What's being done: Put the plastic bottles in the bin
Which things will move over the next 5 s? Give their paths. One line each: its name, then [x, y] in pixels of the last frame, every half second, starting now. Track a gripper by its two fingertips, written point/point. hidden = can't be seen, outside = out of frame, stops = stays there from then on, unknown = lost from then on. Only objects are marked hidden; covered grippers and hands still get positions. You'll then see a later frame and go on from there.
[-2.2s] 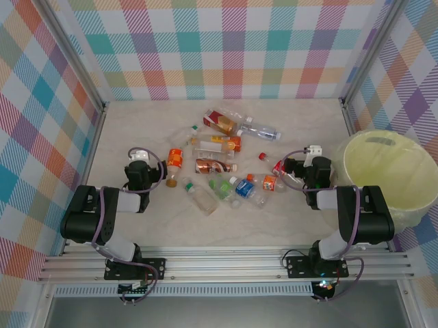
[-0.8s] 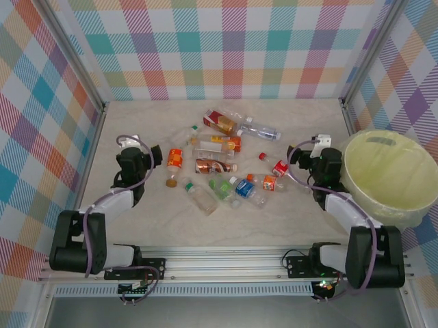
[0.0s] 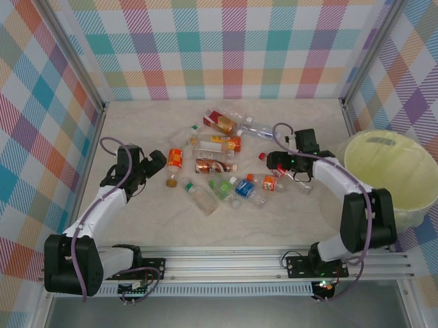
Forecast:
clear bottle with red cap and red label: [286, 174] [287, 176] [290, 169] [308, 148] [344, 130] [370, 137] [367, 153] [348, 151] [339, 149] [340, 164] [344, 177]
bin with yellow liner: [383, 181] [383, 181] [383, 181] [383, 181] [383, 181] [383, 181] [381, 182] [372, 178] [366, 175] stops
robot's left gripper: [142, 173]/[160, 158] [142, 179]/[160, 165] [147, 177]/[165, 163] [163, 162]/[181, 152] [170, 158]/[189, 149] [169, 158]/[188, 149] [168, 160]/[187, 150] [168, 161]/[187, 151] [163, 164]/[183, 153] [158, 170]/[178, 158] [157, 170]/[178, 158]
robot's right gripper: [271, 162]/[292, 163] [264, 165]/[284, 160] [269, 165]/[281, 162] [280, 125]/[295, 123] [322, 92]/[342, 92] [380, 87]/[401, 95] [366, 133]/[379, 144] [352, 127]/[363, 135] [339, 125]/[351, 132] [335, 129]/[352, 138] [339, 119]/[362, 129]

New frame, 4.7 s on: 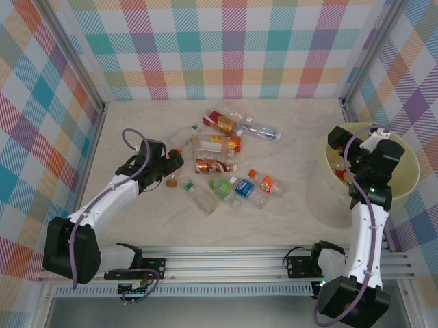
clear bottle with red cap and red label: [342, 172] [345, 180] hidden hidden [348, 183] [348, 183] [348, 183] [348, 183] [348, 183] [348, 183] hidden
orange-label bottle with gold cap: [174, 163] [174, 163] [174, 163] [174, 163] [172, 163] [189, 157] [218, 151] [245, 145] [250, 142] [256, 139] [295, 128]
robot's left gripper: [157, 172]/[177, 160] [156, 171]/[177, 160] [160, 172]/[179, 165] [165, 175]/[182, 170] [167, 175]/[178, 172] [176, 158]/[188, 156] [217, 151]/[227, 154] [247, 153]/[253, 159] [252, 153]/[257, 159] [249, 146]/[260, 155] [230, 142]/[250, 148]
robot's right gripper: [336, 128]/[354, 139] [330, 119]/[352, 126] [274, 129]/[293, 125] [265, 133]/[284, 127] [266, 134]/[286, 130] [264, 134]/[282, 129] [257, 136]/[272, 133] [248, 134]/[257, 132] [244, 135]/[250, 132] [251, 128]/[260, 127] [283, 116]/[297, 116]

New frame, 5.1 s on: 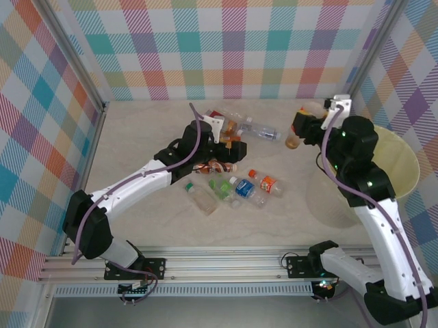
orange-label bottle with gold cap: [304, 125] [356, 126] hidden hidden hidden hidden hidden hidden hidden hidden hidden
clear bottle with green cap: [201, 198] [201, 198] [201, 198] [201, 198] [201, 198] [201, 198] [201, 198] [201, 198] [198, 201] [198, 197] [207, 172]
robot's left gripper: [223, 141]/[245, 146] [214, 143]/[237, 145] [197, 144]/[220, 142] [176, 154]/[199, 147] [170, 167]/[193, 155] [170, 169]/[191, 158] [172, 180]/[194, 169] [180, 197]/[199, 185] [186, 198]/[200, 188] [190, 193]/[201, 185] [201, 166]/[212, 159]
robot's right gripper: [299, 111]/[316, 111] [354, 105]/[376, 108] [375, 134]/[394, 140] [346, 154]/[361, 161] [341, 151]/[359, 161] [337, 148]/[363, 162] [334, 138]/[360, 150] [321, 134]/[343, 140] [315, 137]/[336, 141] [306, 141]/[324, 140] [279, 147]/[296, 143]

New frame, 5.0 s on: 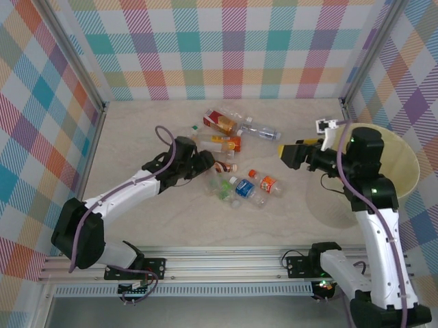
clear bottle with green cap: [207, 172] [229, 139] [235, 133] [236, 133] [241, 133] [275, 125] [329, 112] [383, 126] [396, 153] [394, 160] [366, 161]
robot's left gripper: [201, 166]/[212, 160] [228, 128]/[238, 123] [235, 125]/[244, 120] [235, 123]/[245, 119] [232, 127]/[248, 119] [200, 122]/[222, 116] [182, 145]/[206, 137] [185, 150]/[208, 142] [184, 153]/[208, 146] stops
robot's right gripper: [280, 147]/[296, 142] [246, 154]/[262, 145] [231, 146]/[249, 140] [229, 144]/[241, 139] [236, 145]/[246, 142] [262, 135]/[276, 131] [318, 116]/[338, 115] [370, 139]/[390, 144] [381, 162]/[399, 168] [393, 166]/[419, 178] [382, 157]/[413, 171]

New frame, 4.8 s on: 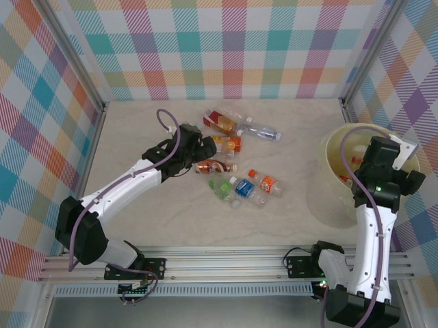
small bottle with orange cap: [266, 183] [266, 183] [266, 183] [266, 183] [266, 183] [269, 183] [274, 180] [272, 174] [275, 157] [299, 136] hidden
robot's left gripper: [185, 154]/[208, 145] [184, 159]/[206, 149] [180, 167]/[202, 157] [176, 173]/[198, 161] [175, 174]/[196, 162] [175, 175]/[196, 163] [175, 175]/[196, 163] [180, 175]/[201, 163] [201, 167]/[221, 158] [206, 166]/[226, 158] [207, 165]/[227, 157]
robot's right gripper: [388, 163]/[416, 176] [359, 147]/[390, 163] [301, 130]/[326, 135] [249, 154]/[273, 148] [261, 175]/[279, 166] [260, 185]/[276, 177] [265, 180]/[281, 176] [264, 181]/[277, 179] [263, 155]/[275, 154] [283, 131]/[298, 128] [322, 120]/[339, 121]

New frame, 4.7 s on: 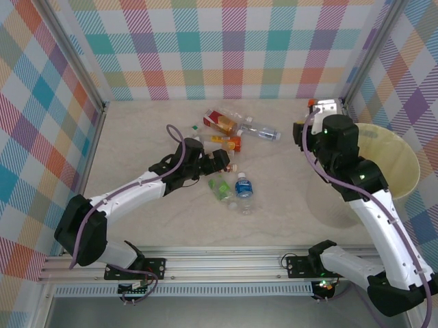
green-label bottle: [222, 190] [222, 190] [222, 190] [222, 190] [222, 190] [222, 190] [222, 190] [220, 187] [218, 183] [216, 179] [219, 164]
robot's left gripper: [206, 166]/[226, 158] [207, 165]/[227, 157] [205, 167]/[225, 158] [204, 172]/[225, 162] [204, 173]/[225, 163] [201, 184]/[221, 174] [203, 186]/[222, 176] [206, 188]/[220, 181] [207, 183]/[218, 178] [206, 165]/[218, 161] [216, 132]/[229, 130]
robot's right gripper: [300, 123]/[316, 121] [341, 122]/[358, 125] [367, 149]/[383, 155] [372, 160]/[391, 170] [368, 156]/[395, 171] [352, 145]/[382, 158] [314, 140]/[339, 140] [299, 142]/[321, 137] [280, 143]/[299, 135] [257, 139]/[276, 129] [233, 141]/[250, 133]

